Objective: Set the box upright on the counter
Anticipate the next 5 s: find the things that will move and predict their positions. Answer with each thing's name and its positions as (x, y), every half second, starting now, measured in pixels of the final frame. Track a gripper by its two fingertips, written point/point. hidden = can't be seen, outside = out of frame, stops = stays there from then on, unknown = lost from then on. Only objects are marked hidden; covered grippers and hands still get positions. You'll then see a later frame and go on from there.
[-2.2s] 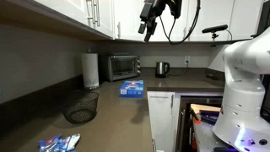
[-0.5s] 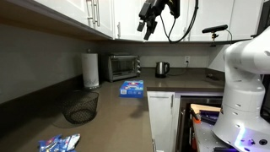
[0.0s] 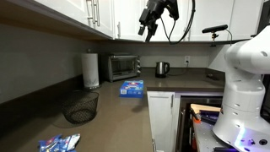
blue snack box: (132, 89) (132, 89) (132, 89) (132, 89) (132, 89) (132, 89) (132, 89) (132, 90) (132, 91) (133, 93) (135, 95)
gripper: (147, 42)/(140, 36) (146, 42)/(138, 37) (142, 47)/(134, 44) (141, 55)/(131, 53) (141, 63)/(131, 62) (142, 65)/(131, 64) (142, 77)/(131, 77) (139, 86)/(128, 86) (138, 89)/(127, 89) (140, 92)/(128, 92) (142, 96)/(129, 97)

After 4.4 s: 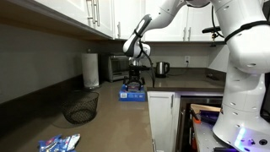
blue snack box: (132, 92) (134, 95) (136, 98) (138, 100) stops
gripper: (139, 91)/(128, 91) (142, 95)/(129, 96) (145, 98)/(132, 100) (144, 85)/(133, 87) (144, 75)/(135, 76) (146, 75)/(139, 74) (142, 81)/(136, 80) (138, 86)/(131, 87) (139, 89)/(132, 90) (141, 89)/(134, 89) (142, 89)/(136, 88)

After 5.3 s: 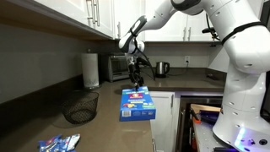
blue snack box: (137, 104) (136, 104) (129, 98) (128, 93) (129, 88) (130, 85) (131, 84) (130, 83) (131, 84) stops
gripper: (142, 90)/(138, 89) (141, 90)/(140, 89) (139, 83)/(138, 83) (138, 77)/(138, 77) (139, 71)/(138, 71) (139, 69)/(139, 69) (140, 67)/(140, 67) (139, 66)/(139, 66) (140, 68)/(140, 69) stops

